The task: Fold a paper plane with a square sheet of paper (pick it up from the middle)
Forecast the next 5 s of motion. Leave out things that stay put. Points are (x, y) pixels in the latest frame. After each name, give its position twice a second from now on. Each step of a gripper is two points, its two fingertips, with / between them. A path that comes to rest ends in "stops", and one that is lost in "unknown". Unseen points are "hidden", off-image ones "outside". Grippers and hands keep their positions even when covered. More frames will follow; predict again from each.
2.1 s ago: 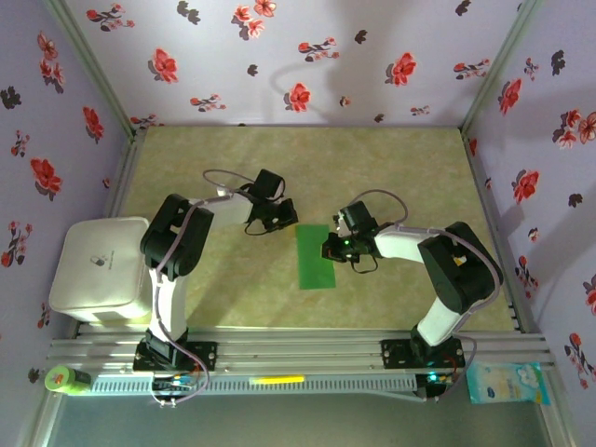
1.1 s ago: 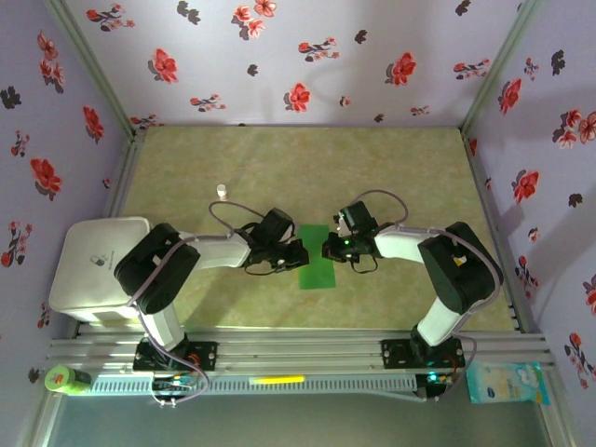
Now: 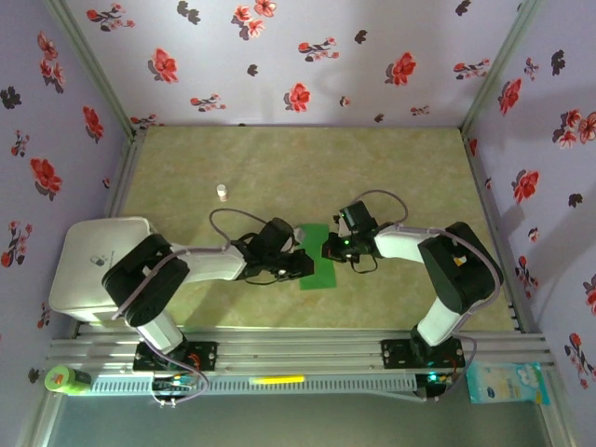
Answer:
robot's left gripper: (313, 272)/(315, 271) (305, 288)/(306, 287) (296, 246)/(298, 245) (310, 228)/(311, 227) (306, 232)/(307, 231) (306, 232)/(307, 231) (309, 231)/(310, 230) (311, 223)/(317, 220) (305, 228)/(316, 229) (309, 262)/(320, 273) (319, 276)/(328, 294)
robot's right gripper: (325, 255)/(325, 255) (326, 255)/(326, 255) (328, 247)/(331, 248) (340, 262)/(349, 266) (338, 268)/(347, 274) (329, 268)/(338, 275) (325, 254)/(331, 261) (327, 252)/(330, 256) (325, 251)/(328, 255) (326, 253)/(328, 255) (327, 256)/(328, 257)

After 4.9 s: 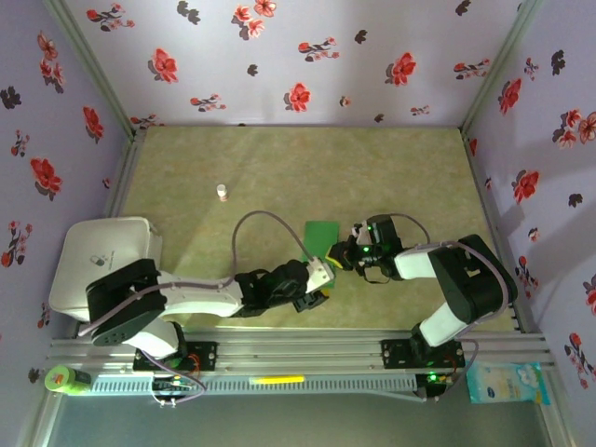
robot's left gripper: (317, 273)/(326, 290) (323, 275)/(331, 295) (321, 271)/(330, 291) (322, 269)/(331, 285) (325, 274)/(329, 281) (325, 280)/(325, 280) (325, 272)/(325, 272) (330, 275)/(330, 275) (329, 275)/(329, 275) (327, 271)/(327, 271) (324, 270)/(325, 270)
robot's right gripper: (327, 256)/(328, 257) (327, 254)/(329, 258) (329, 258)/(330, 259) (328, 256)/(331, 260) (329, 257)/(333, 261) (331, 255)/(336, 261) (350, 247)/(359, 253) (346, 267)/(350, 271) (337, 283)/(337, 283) (341, 284)/(342, 284) (338, 279)/(339, 279)

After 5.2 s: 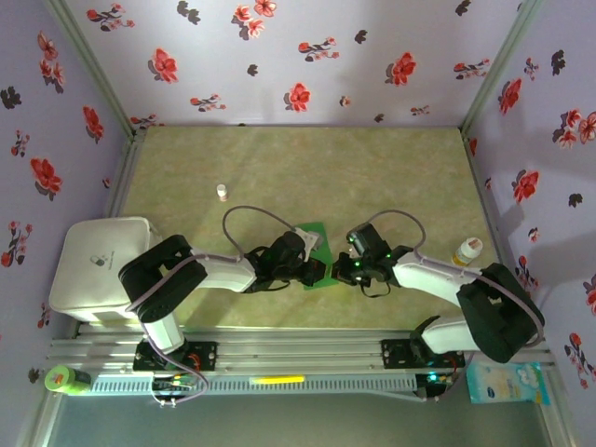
robot's left gripper: (325, 268)/(326, 269) (325, 268)/(326, 269) (315, 265)/(315, 265) (311, 261)/(312, 261) (307, 260)/(308, 260) stops

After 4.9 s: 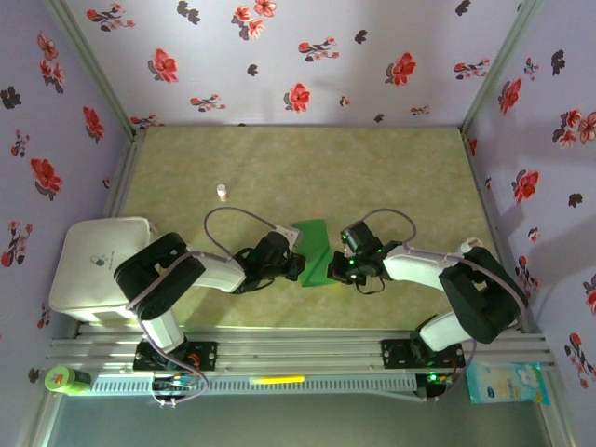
robot's right gripper: (330, 275)/(332, 276) (330, 275)/(332, 276) (330, 275)/(332, 276) (330, 275)/(332, 275) (320, 258)/(320, 258) (311, 256)/(311, 256) (314, 263)/(314, 263) (318, 253)/(318, 253) (324, 254)/(324, 254) (326, 247)/(326, 248) (332, 246)/(332, 247)

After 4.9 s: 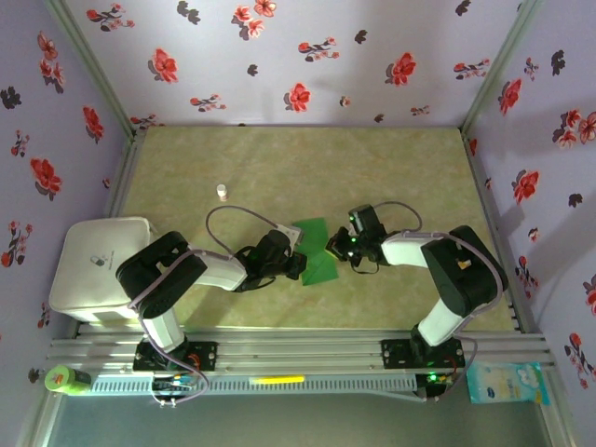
robot's left gripper: (305, 259)/(305, 259) (305, 259)/(305, 259) (305, 259)/(305, 259) (302, 258)/(306, 259) (307, 251)/(307, 252) (318, 265)/(318, 265) (317, 269)/(317, 269) (314, 273)/(314, 273) (308, 277)/(308, 277) (303, 282)/(303, 282) (305, 275)/(305, 275)
robot's right gripper: (329, 249)/(329, 249) (324, 241)/(324, 241) (318, 256)/(318, 256) stops

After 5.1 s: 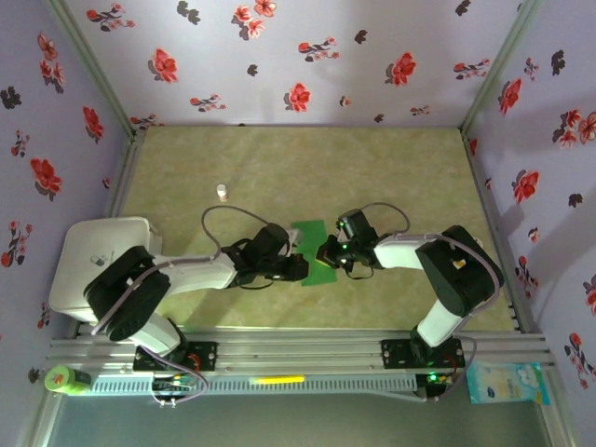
robot's left gripper: (309, 271)/(309, 271) (308, 281)/(309, 281) (302, 285)/(302, 285) (314, 264)/(314, 264) (311, 271)/(311, 271) (311, 270)/(311, 270) (311, 270)/(311, 270) (309, 272)/(309, 272) (307, 273)/(307, 273) (317, 264)/(317, 264) (318, 267)/(318, 266)
robot's right gripper: (319, 258)/(319, 258) (319, 258)/(319, 258) (319, 258)/(319, 258) (318, 258)/(319, 258) (319, 258)/(319, 258) (315, 260)/(315, 260) (329, 248)/(329, 248) (324, 245)/(324, 245) (323, 255)/(323, 255) stops

